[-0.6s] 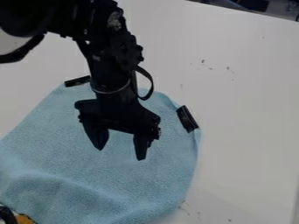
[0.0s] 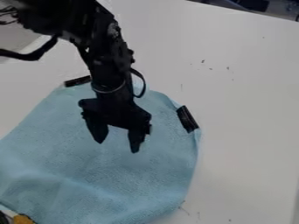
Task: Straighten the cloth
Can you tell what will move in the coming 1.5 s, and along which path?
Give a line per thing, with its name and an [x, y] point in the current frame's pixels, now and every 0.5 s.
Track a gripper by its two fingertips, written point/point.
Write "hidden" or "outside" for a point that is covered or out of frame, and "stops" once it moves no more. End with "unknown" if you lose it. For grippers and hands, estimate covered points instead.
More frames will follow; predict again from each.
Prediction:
light blue cloth with black corners: [97, 158] [97, 157] [101, 151] [107, 142]
black robot gripper: [100, 143]/[135, 152] [104, 126]/[133, 134] [111, 112]/[139, 119] [123, 94]/[149, 100]

